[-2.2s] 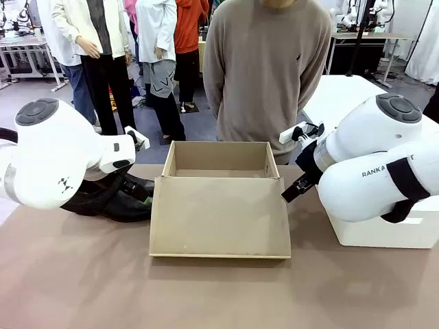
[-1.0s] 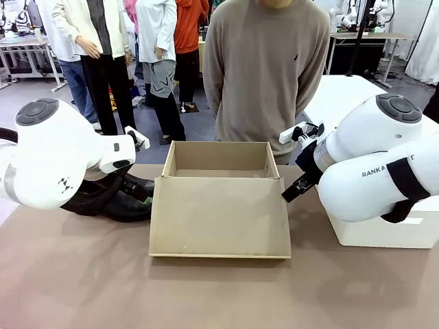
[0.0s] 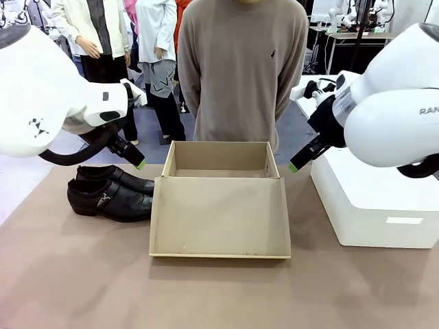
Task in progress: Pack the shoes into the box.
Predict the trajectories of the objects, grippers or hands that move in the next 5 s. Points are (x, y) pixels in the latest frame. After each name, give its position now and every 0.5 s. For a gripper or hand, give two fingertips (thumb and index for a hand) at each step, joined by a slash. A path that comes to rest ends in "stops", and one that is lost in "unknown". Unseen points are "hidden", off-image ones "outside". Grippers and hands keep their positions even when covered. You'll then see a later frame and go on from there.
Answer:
white tissue paper: (375, 175) (375, 175) (375, 175) (375, 175) (375, 175) (375, 174) (375, 172) (364, 135) (338, 89) (267, 108) (213, 135)
hand on the left: outside outside outside outside outside outside outside outside (280, 82)/(295, 109) (230, 74)/(243, 83) outside
hand on the right: outside outside outside outside outside (310, 152)/(316, 156) (360, 152)/(369, 150) outside outside outside (268, 126)/(271, 139)
robot's left gripper: (141, 166)/(118, 150) (143, 153)/(126, 133) (138, 141)/(129, 120) (122, 141)/(115, 122) (125, 141)/(117, 121) (124, 141)/(116, 121) (110, 142)/(107, 120) (89, 136)/(100, 113) (81, 135)/(95, 114) stops
robot's right gripper: (315, 153)/(292, 168) (316, 136)/(298, 154) (325, 121)/(315, 140) (333, 113)/(325, 132) stops

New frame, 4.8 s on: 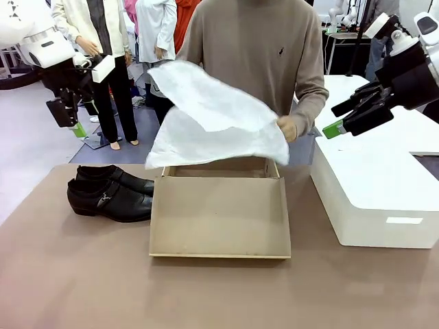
white tissue paper: (215, 121) (209, 155) (217, 172) (225, 178) (223, 182) (222, 186) (221, 189) (221, 191) stops
hand on the left: outside (182, 110)/(174, 121) (184, 124)/(179, 137) (220, 154)/(216, 174) (221, 169)/(213, 195) (222, 178)/(211, 209) (222, 178)/(210, 210) (223, 179)/(210, 212) (223, 183)/(209, 217) (228, 197)/(216, 227) (222, 197)/(219, 224)
hand on the right: (277, 123)/(280, 135) (253, 130)/(257, 145) (247, 105)/(258, 108) (254, 117)/(253, 124) (260, 117)/(258, 125) (257, 120)/(255, 128) (239, 130)/(240, 138) (222, 142)/(225, 150) (211, 162)/(216, 172) (217, 159)/(222, 170) (234, 182)/(240, 209)
robot's left gripper: (82, 135)/(95, 115) (79, 136)/(91, 117) (83, 142)/(94, 125) (84, 153)/(95, 139) (85, 154)/(97, 141) (86, 155)/(98, 142) (92, 158)/(101, 145) (97, 162)/(104, 149) (98, 163)/(105, 150) stops

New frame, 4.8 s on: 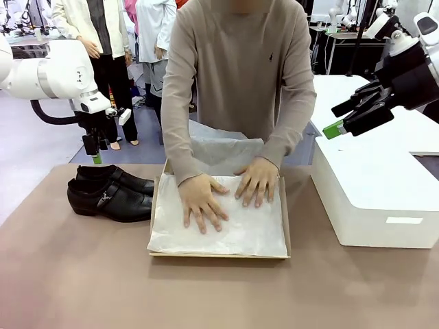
black leather shoe: (115, 182) (115, 182) (115, 182) (115, 182) (115, 182) (115, 182) (116, 180) (116, 178) (113, 175) (106, 158) (107, 136)
hand on the left: (228, 191)/(227, 219) (213, 206)/(206, 230) (209, 185)/(194, 208) (211, 141)/(200, 159) (213, 125)/(205, 137) (218, 117)/(212, 125) (211, 134)/(207, 141) outside outside outside outside
hand on the right: (235, 173)/(237, 197) (234, 196)/(246, 227) (231, 183)/(245, 209) (235, 144)/(238, 155) (246, 136)/(245, 145) (268, 139)/(269, 146) (286, 157)/(289, 163) outside outside outside outside
robot's left gripper: (98, 163)/(105, 150) (100, 166)/(107, 154) (100, 170)/(109, 159) (102, 172)/(110, 161) (101, 178)/(109, 168) (102, 180)/(109, 172) (103, 181)/(106, 177) (104, 178)/(104, 178) (100, 172)/(100, 171) (90, 155)/(91, 154) (83, 129)/(83, 129)

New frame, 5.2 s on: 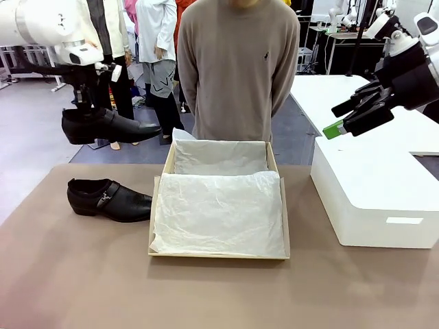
black leather shoe: (108, 127) (118, 127) (118, 128) (141, 124) (167, 127) (183, 132) (188, 134) (201, 138) (211, 143) (213, 149) (215, 155)
robot's left gripper: (90, 123)/(90, 123) (100, 124)/(100, 123) (100, 124)/(101, 124) (118, 120)/(118, 119) (149, 122)/(149, 122) (167, 127)/(167, 127) (167, 129)/(167, 129) (182, 132)/(182, 131) (194, 138)/(194, 138) (195, 143)/(195, 142) (197, 148)/(197, 148)

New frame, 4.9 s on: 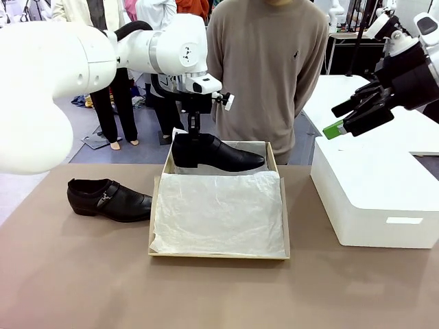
black leather shoe: (215, 154) (217, 160) (219, 167) (215, 173) (214, 176) (214, 176) (214, 176) (214, 176) (214, 176) (214, 176) (214, 172)
hand on the left: outside outside outside outside outside outside outside outside (206, 146)/(202, 155) (197, 153)/(194, 165) (194, 154)/(192, 167)
hand on the right: outside outside outside outside outside outside outside outside (276, 164)/(280, 170) (241, 167)/(246, 173) (224, 172)/(228, 179)
robot's left gripper: (197, 147)/(197, 147) (199, 153)/(200, 152) (200, 161)/(200, 160) (200, 160)/(201, 156) (196, 148)/(198, 139) (192, 140)/(194, 130) (194, 142)/(197, 132) (192, 139)/(194, 128) (159, 131)/(164, 120) (115, 142)/(127, 128) (115, 148)/(126, 135)

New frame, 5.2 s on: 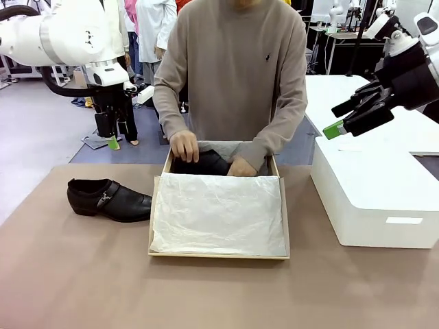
white tissue paper: (219, 195) (219, 195) (219, 194) (219, 191) (219, 189) (219, 196) (219, 203) stops
hand on the left: (197, 151)/(196, 162) (192, 118)/(189, 122) (188, 120)/(179, 125) (187, 122)/(178, 129) (190, 124)/(181, 133) (200, 143)/(188, 153) (211, 161)/(195, 174) (211, 132)/(202, 145) (209, 92)/(208, 104) (227, 107)/(223, 114) (225, 119)/(220, 126)
hand on the right: (227, 175)/(232, 182) (228, 160)/(226, 171) (229, 158)/(226, 171) (233, 153)/(231, 163) (235, 150)/(238, 157) (230, 155)/(235, 166) (226, 161)/(232, 174) (236, 146)/(242, 163) (249, 126)/(255, 147) (288, 138)/(291, 145) (288, 159)/(292, 165)
robot's left gripper: (114, 147)/(125, 134) (114, 147)/(125, 133) (104, 147)/(116, 134) (91, 159)/(102, 144) (90, 162)/(101, 146) (91, 162)/(102, 147) (92, 175)/(102, 160) (91, 181)/(100, 166) (93, 184)/(101, 168) (95, 186)/(102, 171) (95, 190)/(103, 175)

